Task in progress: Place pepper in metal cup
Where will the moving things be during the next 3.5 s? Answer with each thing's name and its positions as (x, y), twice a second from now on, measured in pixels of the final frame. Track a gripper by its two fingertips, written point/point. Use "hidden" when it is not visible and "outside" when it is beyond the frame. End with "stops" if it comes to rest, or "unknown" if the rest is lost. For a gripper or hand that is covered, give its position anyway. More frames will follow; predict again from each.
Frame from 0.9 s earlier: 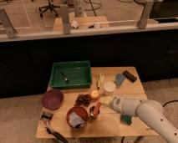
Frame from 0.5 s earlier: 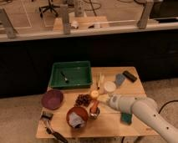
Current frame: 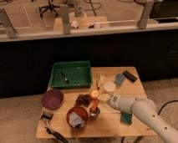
red pepper: (95, 106) (95, 106) (95, 106) (95, 107) (95, 108) (94, 109) (94, 110) (95, 111)
robot's right gripper: (100, 98)/(98, 97) (100, 98)/(98, 96) (101, 98)/(98, 97) (100, 99)/(98, 97) (100, 100)/(97, 99) (99, 101)/(96, 100) (101, 102)/(92, 99) (103, 103)/(90, 100)

